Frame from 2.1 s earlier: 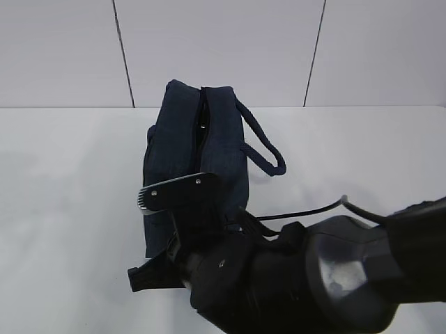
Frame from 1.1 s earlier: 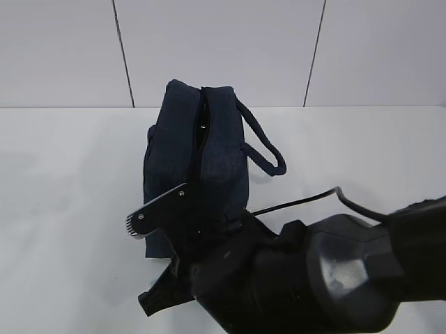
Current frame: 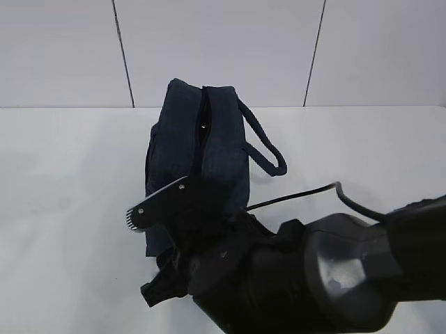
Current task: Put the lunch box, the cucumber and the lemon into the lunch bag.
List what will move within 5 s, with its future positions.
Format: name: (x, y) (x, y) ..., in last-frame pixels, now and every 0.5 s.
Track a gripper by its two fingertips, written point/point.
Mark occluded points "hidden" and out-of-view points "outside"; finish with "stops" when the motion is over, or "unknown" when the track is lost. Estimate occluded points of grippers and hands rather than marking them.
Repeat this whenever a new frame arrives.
robot's right gripper: (176, 262)/(204, 242) (166, 250)/(195, 230) (176, 243)/(186, 236) (181, 239)/(182, 239) (178, 241)/(178, 241) (185, 246)/(186, 246) (186, 241)/(186, 241) (184, 232)/(184, 232) (190, 227)/(190, 227) (202, 229)/(203, 229) (199, 218)/(199, 218)

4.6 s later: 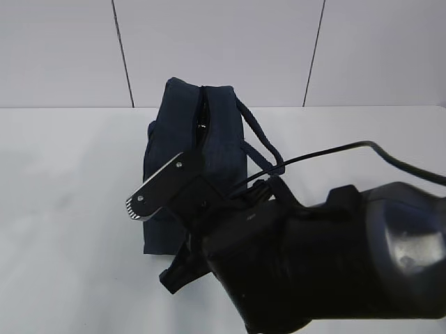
robot's right gripper: (202, 229)/(203, 228) (197, 217)/(198, 217) (171, 239)/(171, 238) (176, 235)/(176, 235) (175, 229)/(175, 228) (174, 223)/(174, 222) (175, 218)/(176, 217) (173, 218)/(174, 218) (178, 201)/(178, 201) (174, 197)/(174, 197) (174, 196)/(174, 195)

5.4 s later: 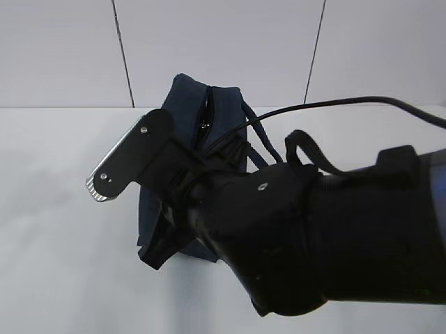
navy lunch bag: (194, 168) (193, 168) (189, 168) (187, 168) (186, 169) (184, 169) (183, 168) (181, 170) stops
robot's right gripper: (173, 191)/(173, 190) (170, 181)/(170, 181) (160, 156)/(161, 156) (172, 135)/(173, 134) (156, 147)/(156, 146) (146, 153)/(147, 152) (153, 133)/(153, 132) (149, 150)/(150, 150) (143, 153)/(143, 152) (151, 150)/(152, 149) (142, 153)/(143, 152)

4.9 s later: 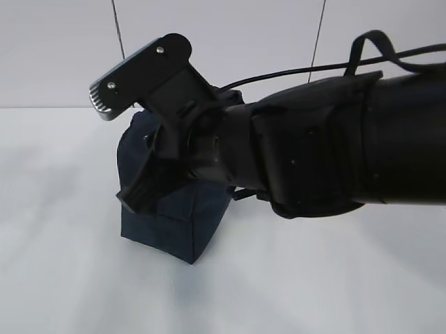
robot's left gripper: outside outside (23, 167)/(44, 175) (59, 154)/(82, 174) (107, 170)/(124, 190) (107, 157)/(120, 173) (128, 150)/(138, 162) (139, 161)/(139, 161) stops
robot's right gripper: (149, 150)/(150, 150) (142, 153)/(143, 152) (142, 153)/(143, 152) (142, 153)/(143, 152) (142, 152)/(143, 152) (142, 152)/(143, 152) (143, 152)/(143, 152) (146, 151)/(146, 151) (147, 134)/(148, 133) (151, 116)/(152, 115) (151, 107)/(152, 107)

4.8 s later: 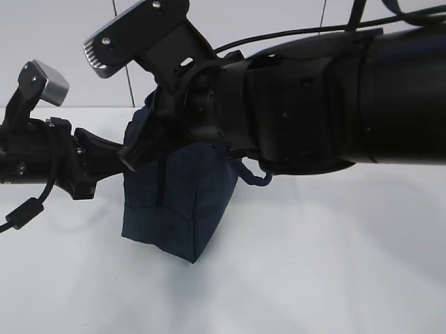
robot's left gripper: (142, 159)/(142, 159) (143, 159)/(143, 159) (143, 159)/(143, 159) (143, 159)/(143, 159) (144, 157)/(144, 157) (144, 158)/(144, 158) (144, 159)/(144, 159) (143, 159)/(143, 159) (143, 159)/(143, 159) (144, 159)/(144, 159) (151, 166)/(151, 166)
robot's right gripper: (153, 110)/(153, 110) (154, 103)/(154, 103) (153, 100)/(153, 100) (155, 94)/(156, 94) (157, 86)/(158, 85) (148, 97)/(148, 96) (159, 112)/(159, 112) (169, 112)/(169, 111) (174, 115)/(175, 114) (177, 99)/(177, 99) (172, 97)/(173, 97)

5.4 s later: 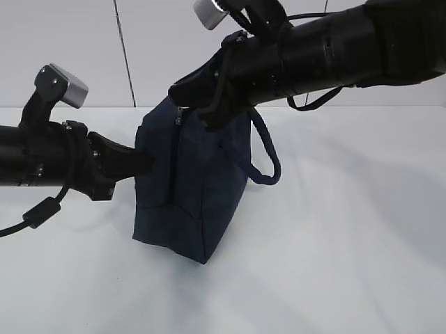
robot's left gripper: (150, 164)/(150, 164) (152, 165)/(152, 165) (152, 167)/(152, 167) (148, 169)/(148, 169) (144, 179)/(144, 179) (140, 180)/(140, 180) stops
robot's right gripper: (175, 93)/(175, 93) (183, 88)/(183, 88) (184, 94)/(184, 94) (181, 104)/(182, 103) (185, 102)/(185, 102) (172, 94)/(172, 94) (181, 79)/(181, 79) (179, 74)/(179, 74) (183, 78)/(183, 78) (191, 92)/(191, 92) (189, 98)/(190, 97)

